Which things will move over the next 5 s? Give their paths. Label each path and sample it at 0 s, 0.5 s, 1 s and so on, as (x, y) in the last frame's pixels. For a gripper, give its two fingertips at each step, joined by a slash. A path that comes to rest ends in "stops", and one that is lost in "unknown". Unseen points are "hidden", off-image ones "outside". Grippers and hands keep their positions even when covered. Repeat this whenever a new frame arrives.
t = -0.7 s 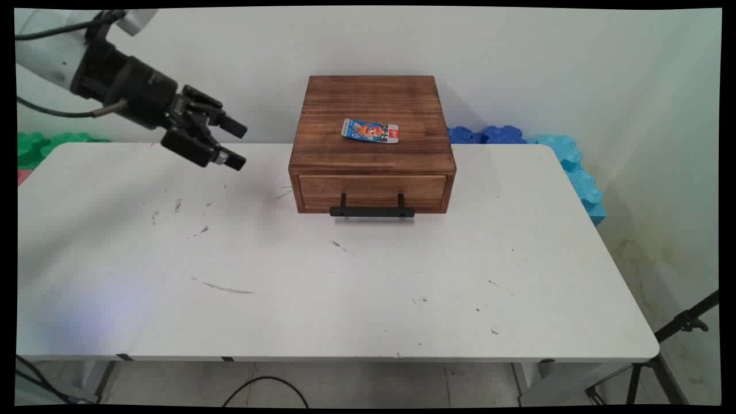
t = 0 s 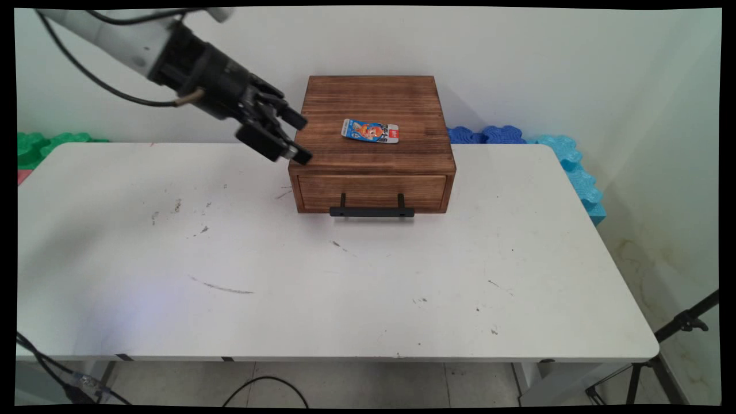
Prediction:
wooden drawer with black handle: (371, 194) (371, 194) (371, 194) (371, 194) (371, 194) (371, 194) (372, 197) (373, 205) (373, 215) (375, 225) (376, 235)
black robot gripper: (304, 124)/(308, 159) (325, 148)/(327, 185) (346, 171)/(346, 210) (357, 187)/(357, 226) (362, 197)/(363, 236) (367, 207)/(369, 245) (372, 217)/(375, 257) (371, 232)/(374, 274) (370, 253)/(372, 298) (368, 275)/(370, 323) (368, 296)/(369, 348)

